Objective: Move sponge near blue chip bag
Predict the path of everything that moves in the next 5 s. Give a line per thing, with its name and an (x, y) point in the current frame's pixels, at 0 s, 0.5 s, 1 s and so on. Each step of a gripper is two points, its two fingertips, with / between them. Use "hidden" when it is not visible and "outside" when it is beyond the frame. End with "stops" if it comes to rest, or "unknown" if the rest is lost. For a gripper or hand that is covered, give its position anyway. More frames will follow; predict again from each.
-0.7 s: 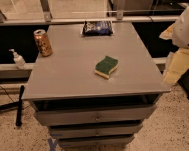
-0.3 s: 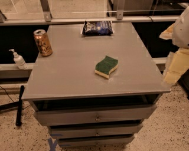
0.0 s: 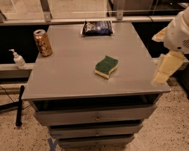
green and yellow sponge: (107, 67) (107, 67) (107, 67) (107, 67) (107, 67) (106, 66) (106, 64) (109, 62) (115, 60) (118, 59) (116, 52)
robot gripper: (154, 84)/(152, 39) (130, 80)/(132, 43) (116, 79)/(119, 46) (109, 80)/(112, 48) (110, 80)/(111, 50) (109, 75)/(109, 53) (110, 70)/(109, 55) (113, 68)/(112, 54) (118, 65)/(117, 52) (121, 64)/(120, 50) (119, 58)/(118, 45)

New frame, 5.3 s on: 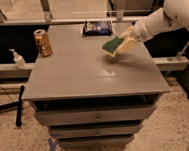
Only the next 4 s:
green and yellow sponge: (114, 46) (114, 35) (114, 31) (115, 31) (115, 31) (115, 33) stops
robot gripper: (117, 52)/(117, 39) (116, 41)/(118, 29) (116, 36)/(119, 24) (115, 36)/(119, 24) (115, 36)/(119, 24) (115, 38)/(121, 23) (114, 41)/(124, 19) (118, 43)/(129, 17) (127, 46)/(138, 19)

